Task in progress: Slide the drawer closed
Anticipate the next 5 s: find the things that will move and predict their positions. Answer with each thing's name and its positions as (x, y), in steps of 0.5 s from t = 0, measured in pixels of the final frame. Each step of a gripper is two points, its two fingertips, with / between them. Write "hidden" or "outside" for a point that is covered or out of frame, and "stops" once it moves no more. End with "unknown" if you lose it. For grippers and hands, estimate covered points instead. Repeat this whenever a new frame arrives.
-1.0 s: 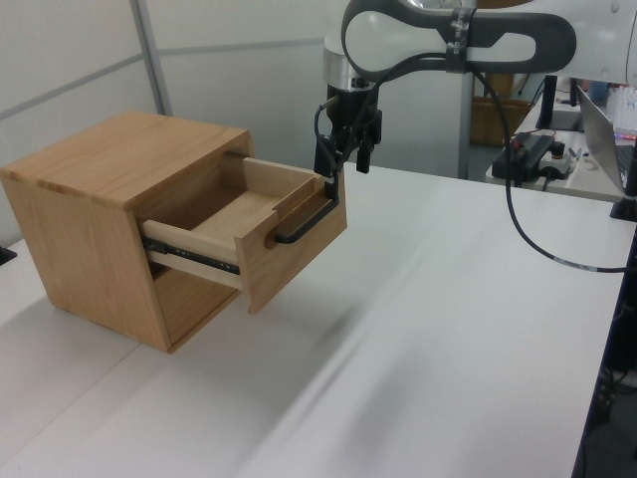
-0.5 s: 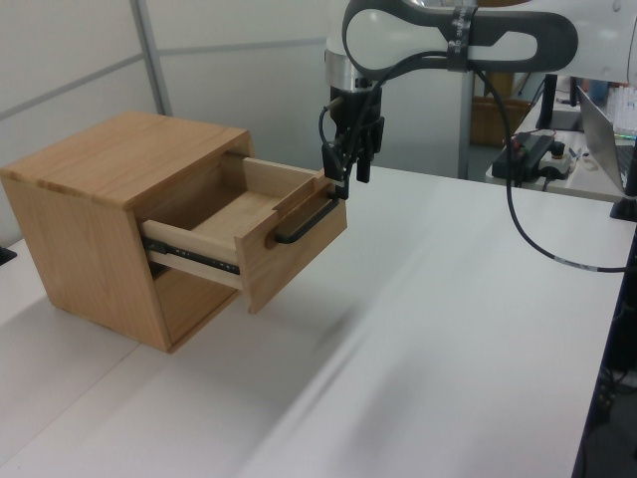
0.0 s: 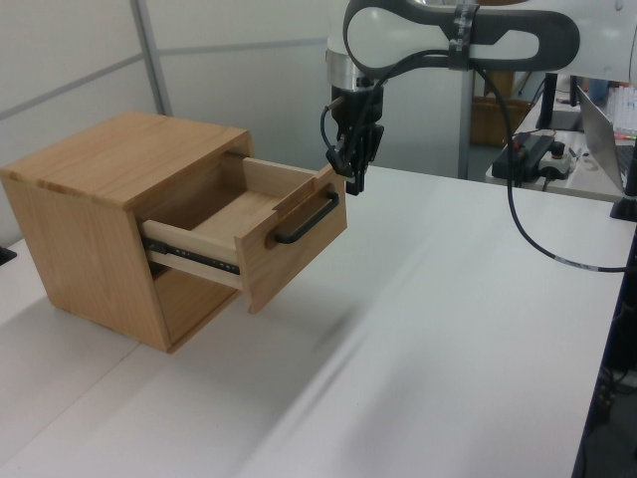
wooden drawer with black handle: (245, 223) (245, 223) (245, 223) (238, 221) (218, 215) (194, 208) (173, 201) (162, 198) stops
gripper: (355, 192)/(350, 195) (353, 202)/(352, 202) (353, 230)/(352, 230) (328, 240)/(328, 240) (297, 234)/(297, 234) (265, 228)/(264, 228) (234, 214)/(234, 215) (216, 208)/(216, 208) (216, 208)/(216, 208) (272, 201)/(272, 201) (321, 191)/(321, 191)

